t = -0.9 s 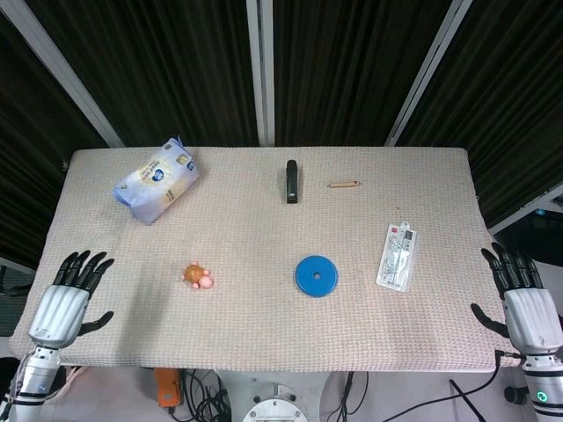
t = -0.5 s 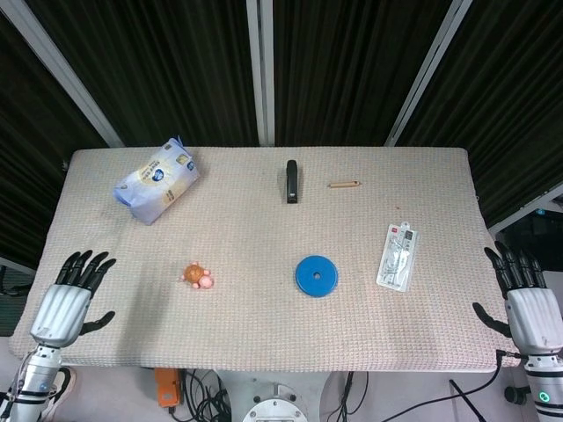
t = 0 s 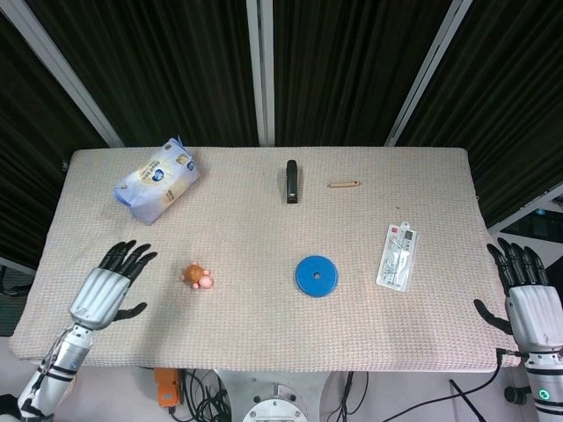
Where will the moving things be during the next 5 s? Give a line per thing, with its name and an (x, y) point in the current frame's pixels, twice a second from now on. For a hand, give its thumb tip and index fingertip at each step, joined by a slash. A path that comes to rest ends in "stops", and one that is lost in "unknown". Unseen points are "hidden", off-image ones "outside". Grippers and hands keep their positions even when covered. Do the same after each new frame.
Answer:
left robot hand: (146, 304)/(157, 253) (186, 295)/(198, 260) (189, 288)/(200, 261) (192, 283)/(199, 265) (195, 280)/(195, 269) (194, 284)/(202, 259) (189, 283)/(199, 260) (196, 281)/(203, 263) (197, 282)/(200, 268) (195, 283)/(196, 267) (189, 282)/(202, 244)
right robot hand: (475, 300)/(488, 244) (485, 298)/(500, 242) (486, 296)/(502, 239) (487, 294)/(502, 238) (486, 294)/(501, 237) (486, 294)/(504, 237) (485, 292)/(501, 236) (485, 291)/(501, 236) (485, 291)/(501, 236) (485, 291)/(502, 236) (488, 291)/(507, 236)

